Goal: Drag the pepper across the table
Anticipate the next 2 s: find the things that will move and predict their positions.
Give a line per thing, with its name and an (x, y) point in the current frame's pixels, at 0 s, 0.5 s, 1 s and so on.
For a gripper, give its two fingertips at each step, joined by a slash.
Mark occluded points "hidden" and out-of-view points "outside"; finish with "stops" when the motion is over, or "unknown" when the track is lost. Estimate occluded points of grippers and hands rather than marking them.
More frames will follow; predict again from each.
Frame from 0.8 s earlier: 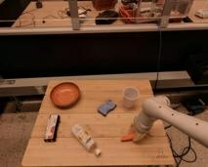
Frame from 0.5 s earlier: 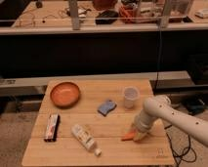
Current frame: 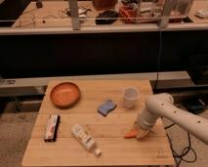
orange pepper: (137, 133) (139, 129) (140, 125) (142, 121) (144, 118)
robot's right gripper: (138, 132)/(137, 130) (139, 127)/(138, 126) (140, 124)/(140, 122) (143, 120)/(143, 119) (143, 117)/(143, 116)

